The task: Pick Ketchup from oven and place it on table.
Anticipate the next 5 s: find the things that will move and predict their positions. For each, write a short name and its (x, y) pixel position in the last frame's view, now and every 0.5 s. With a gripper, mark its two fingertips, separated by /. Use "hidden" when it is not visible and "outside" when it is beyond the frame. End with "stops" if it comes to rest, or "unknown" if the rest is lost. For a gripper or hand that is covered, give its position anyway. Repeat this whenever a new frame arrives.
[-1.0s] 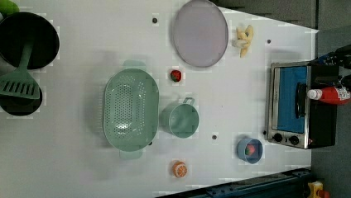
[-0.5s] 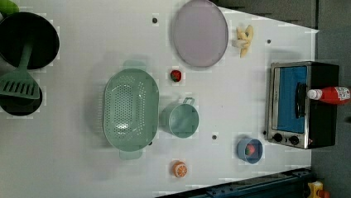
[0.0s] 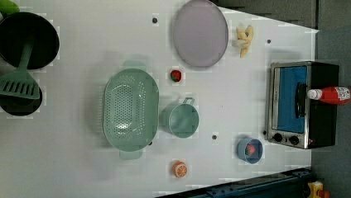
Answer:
red ketchup bottle: (332, 95) (332, 95) (332, 95) (332, 96) (333, 98) (335, 99) (337, 99) (347, 94) (332, 78) (303, 77) (261, 95)
black robot gripper: outside outside outside outside (338, 87)/(338, 112) (339, 88)/(339, 111) (339, 89)/(339, 110) outside outside (291, 66)/(314, 86) (250, 85)/(269, 101)

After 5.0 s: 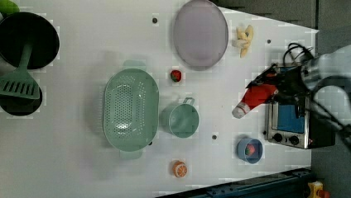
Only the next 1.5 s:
red ketchup bottle: (257, 96) (240, 104) (229, 107) (227, 108)
black robot gripper: (247, 87)/(265, 102) (233, 95)/(246, 110) (225, 98)/(238, 115) (252, 73)/(264, 96)

